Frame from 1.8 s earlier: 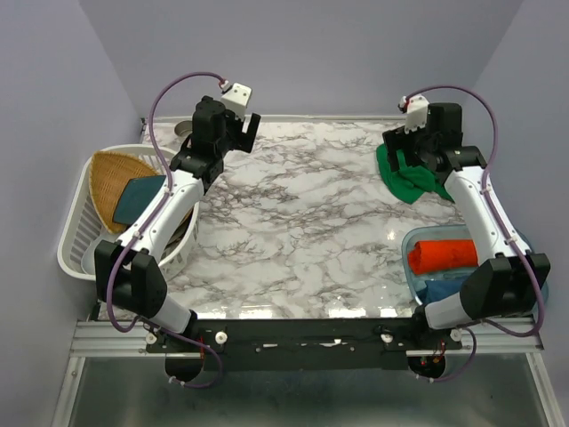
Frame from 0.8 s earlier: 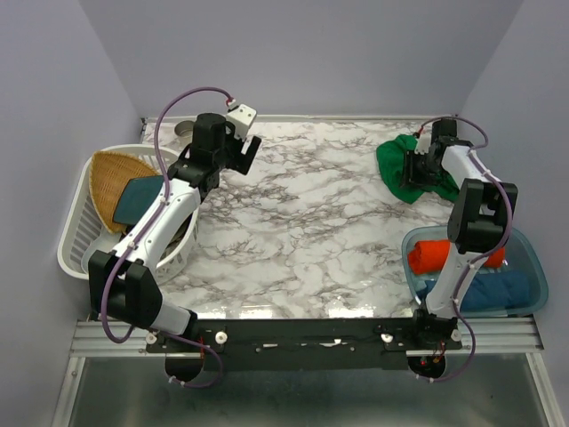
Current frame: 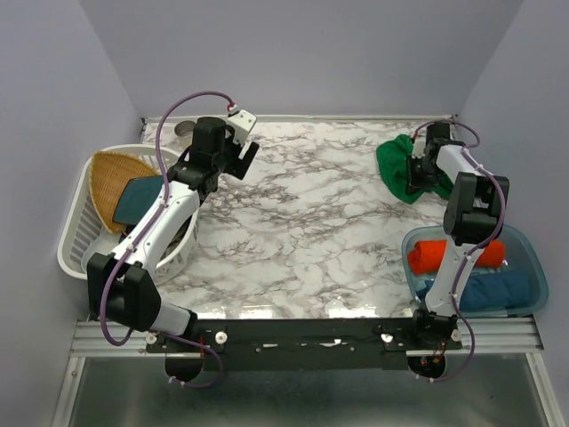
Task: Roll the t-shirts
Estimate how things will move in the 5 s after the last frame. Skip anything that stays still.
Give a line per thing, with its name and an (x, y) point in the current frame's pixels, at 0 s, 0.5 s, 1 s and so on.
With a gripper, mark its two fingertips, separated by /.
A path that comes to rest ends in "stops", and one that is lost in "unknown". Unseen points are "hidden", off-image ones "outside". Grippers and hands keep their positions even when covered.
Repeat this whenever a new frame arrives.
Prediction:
green t-shirt: (414, 169) (414, 169) (396, 145) (379, 124) (383, 146) (388, 166) stops
robot's left gripper: (216, 145)/(244, 160) (217, 143)/(244, 158) (217, 141)/(245, 156) (220, 135)/(247, 150) (220, 131)/(248, 145) (221, 135)/(249, 149) (221, 142)/(249, 156) (221, 147)/(248, 161) stops
robot's right gripper: (407, 193)/(411, 192) (403, 197)/(413, 196) (389, 176)/(389, 176) (410, 17)/(410, 17) (406, 11)/(406, 11) (408, 127)/(437, 125) (364, 207)/(370, 184) (363, 195)/(364, 190) (362, 192)/(364, 182) (366, 206)/(368, 198) (369, 198)/(369, 198)

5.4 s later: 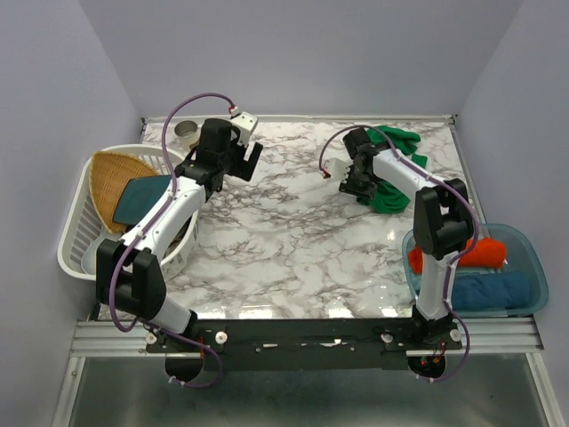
green t-shirt: (389, 169) (387, 167) (370, 161) (340, 161) (346, 190) (350, 211) (350, 211) (350, 211) (350, 211) (350, 211) (349, 202)
robot's left gripper: (224, 152)/(251, 165) (224, 152)/(251, 164) (225, 151)/(252, 164) (225, 149)/(252, 161) (222, 152)/(249, 164) (221, 157)/(248, 170) (218, 170)/(245, 183) stops
robot's right gripper: (366, 200)/(369, 190) (365, 200)/(366, 198) (332, 147)/(332, 147) (386, 107)/(386, 107) (373, 192)/(380, 179) (319, 186)/(320, 178) (306, 202)/(305, 193) (308, 203)/(307, 194) (307, 202)/(306, 191) (308, 206)/(308, 200) (306, 199)/(306, 197)

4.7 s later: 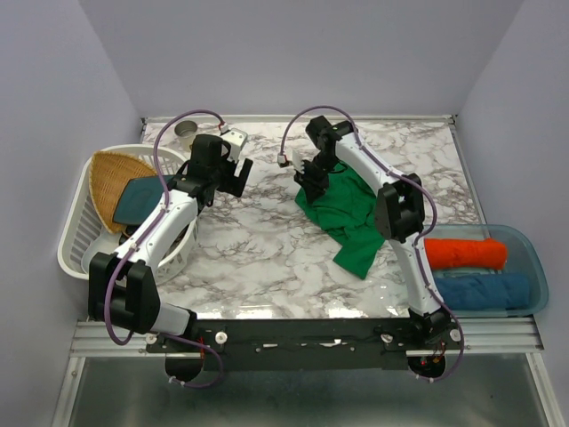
green t-shirt: (350, 211) (348, 196) (347, 181) (345, 165) (346, 171) (347, 176) (349, 181) (349, 181) (343, 182) (317, 185) (328, 205)
robot's left gripper: (214, 170)/(241, 182) (214, 171)/(242, 183) (226, 169)/(250, 181) (258, 175)/(277, 191) (283, 159)/(301, 172) (303, 172)/(320, 181) (298, 177)/(315, 185) (312, 182)/(325, 188) (316, 186)/(316, 186) (278, 144)/(278, 144) (259, 160)/(259, 160)
robot's right gripper: (307, 203)/(307, 198) (307, 198)/(307, 198) (320, 121)/(320, 121) (399, 78)/(399, 78) (396, 114)/(396, 114) (396, 117)/(396, 117) (393, 118)/(393, 118) (392, 119)/(392, 119) (391, 122)/(391, 122) (396, 118)/(396, 118) (424, 137)/(424, 137)

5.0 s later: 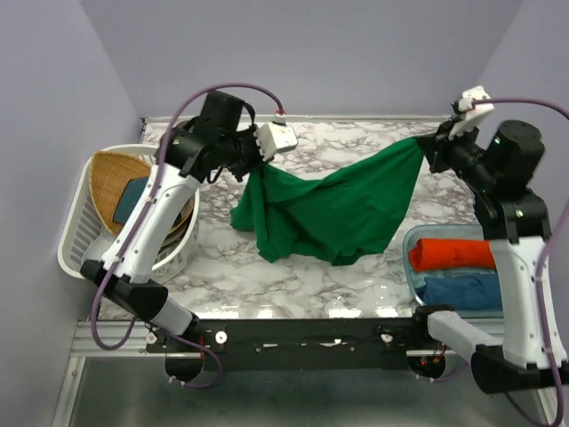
green t-shirt: (331, 207) (330, 210) (333, 216) (333, 217) (332, 217) (330, 215) (327, 213) (326, 213) (326, 213) (326, 212) (322, 197)
robot's left gripper: (261, 165)/(261, 165) (269, 174)/(277, 184) (270, 228)/(279, 242) (278, 229)/(284, 241) (278, 221)/(278, 221) (248, 174)/(248, 174) (226, 160)/(238, 165) (233, 183)/(245, 187) (238, 189)/(245, 191) (242, 190)/(242, 190) (234, 154)/(234, 154)
robot's right gripper: (421, 136)/(421, 136) (415, 147)/(415, 147) (406, 160)/(406, 160) (405, 164)/(405, 164) (405, 166)/(405, 166) (404, 156)/(404, 156) (403, 156)/(403, 156) (402, 157)/(402, 157) (402, 157)/(402, 157) (401, 158)/(401, 158) (419, 136)/(419, 136)

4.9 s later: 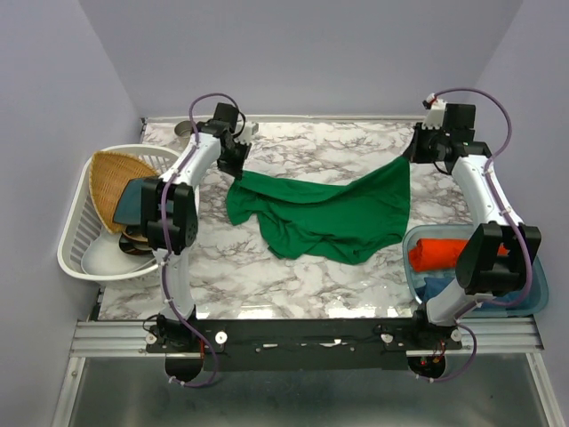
green t-shirt: (326, 212) (308, 157) (307, 121) (324, 147) (328, 194) (317, 235) (313, 225) (313, 201) (313, 185) (313, 183) (313, 189)
robot's left gripper: (240, 177)/(240, 177) (210, 80)/(210, 80) (185, 55)/(185, 55) (133, 50)/(133, 50) (91, 100)/(91, 100) (193, 112)/(193, 112) (240, 150)/(240, 150) (230, 110)/(230, 110) (233, 112)/(233, 112) (233, 99)/(233, 99) (236, 116)/(236, 116)
robot's right gripper: (405, 154)/(405, 154) (461, 59)/(461, 59) (449, 69)/(449, 69) (540, 45)/(540, 45) outside (467, 98)/(467, 98) (400, 140)/(400, 140) (400, 111)/(400, 111) (392, 121)/(392, 121) (401, 106)/(401, 106) (397, 139)/(397, 139)

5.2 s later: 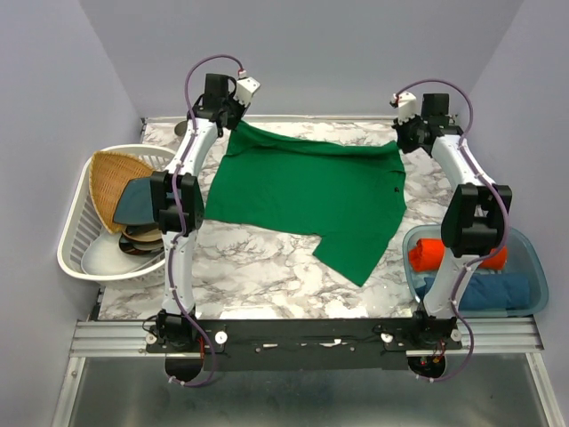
robot's left gripper: (235, 119)/(235, 119) (224, 137)/(224, 137) (223, 154)/(223, 154) (220, 167)/(220, 167) (216, 143)/(222, 149) (231, 152)/(231, 152) (227, 157)/(227, 157) (228, 157)/(228, 157) (228, 157)/(228, 157) (225, 161)/(225, 161) (228, 146)/(231, 147)
robot's right gripper: (399, 144)/(399, 144) (394, 172)/(394, 172) (388, 190)/(388, 190) (386, 198)/(386, 198) (379, 173)/(389, 169) (390, 165)/(390, 165) (396, 162)/(396, 162) (398, 148)/(398, 148) (396, 173)/(396, 173) (395, 159)/(395, 159) (382, 145)/(388, 139)

